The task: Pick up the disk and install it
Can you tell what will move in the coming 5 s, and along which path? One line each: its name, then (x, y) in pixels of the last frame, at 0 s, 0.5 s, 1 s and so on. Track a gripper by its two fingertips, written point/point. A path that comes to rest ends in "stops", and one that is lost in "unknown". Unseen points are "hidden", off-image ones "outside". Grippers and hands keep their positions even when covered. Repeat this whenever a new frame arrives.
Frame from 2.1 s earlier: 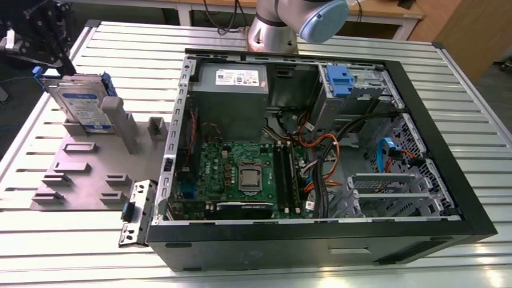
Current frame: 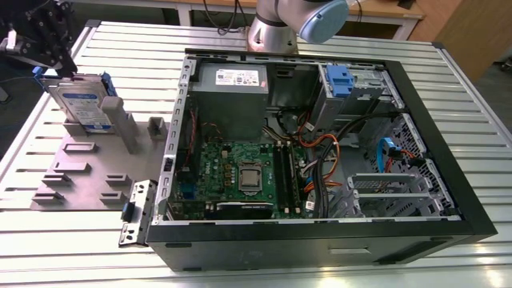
gripper: (73, 78)/(72, 81) (77, 73)/(68, 85) (78, 69)/(65, 88) (79, 68)/(64, 90) (81, 72)/(67, 94) (83, 76)/(69, 98) (85, 80)/(72, 102) stops

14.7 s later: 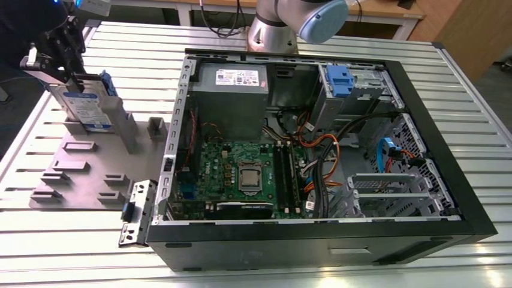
hard drive in blue caddy: (84, 101) (84, 101) (84, 101) (84, 101) (84, 101) (84, 100) (84, 100) (83, 98) (81, 94) (79, 90) (77, 85)
gripper: (86, 86)/(81, 96) (86, 86)/(81, 96) (86, 86)/(81, 96) (86, 86)/(81, 96) (86, 86)/(81, 96) (86, 86)/(81, 95) (86, 85)/(80, 95) (84, 83)/(79, 93) (82, 79)/(77, 89) (79, 73)/(73, 83) (75, 67)/(69, 76)

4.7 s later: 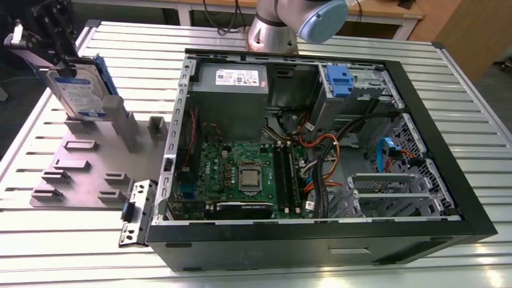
hard drive in blue caddy: (78, 88) (75, 83) (72, 78) (69, 73) (66, 67) (66, 66) (66, 66) (64, 65) (63, 62) (62, 59) (60, 57)
gripper: (78, 71)/(72, 80) (74, 64)/(68, 74) (70, 58)/(64, 68) (67, 51)/(60, 61) (64, 47)/(57, 56) (64, 46)/(57, 56) (64, 46)/(57, 56) (63, 45)/(56, 55) (61, 41)/(54, 50) (60, 39)/(53, 49) (58, 36)/(51, 46)

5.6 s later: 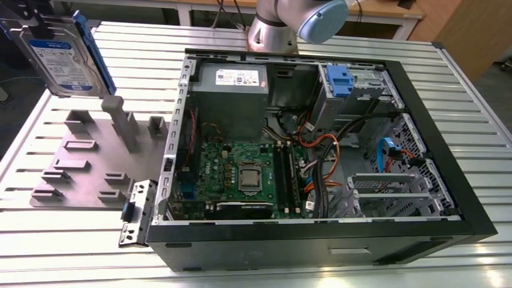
hard drive in blue caddy: (59, 55) (58, 52) (55, 46) (51, 39) (51, 39) (50, 36) (47, 30) (41, 21) (36, 12) (33, 6) (30, 2)
gripper: (57, 34)/(50, 44) (55, 30)/(47, 39) (51, 23)/(43, 33) (47, 16)/(39, 25) (47, 15)/(39, 25) (45, 13)/(37, 22) (40, 4)/(32, 13) outside/(24, 1) outside outside outside

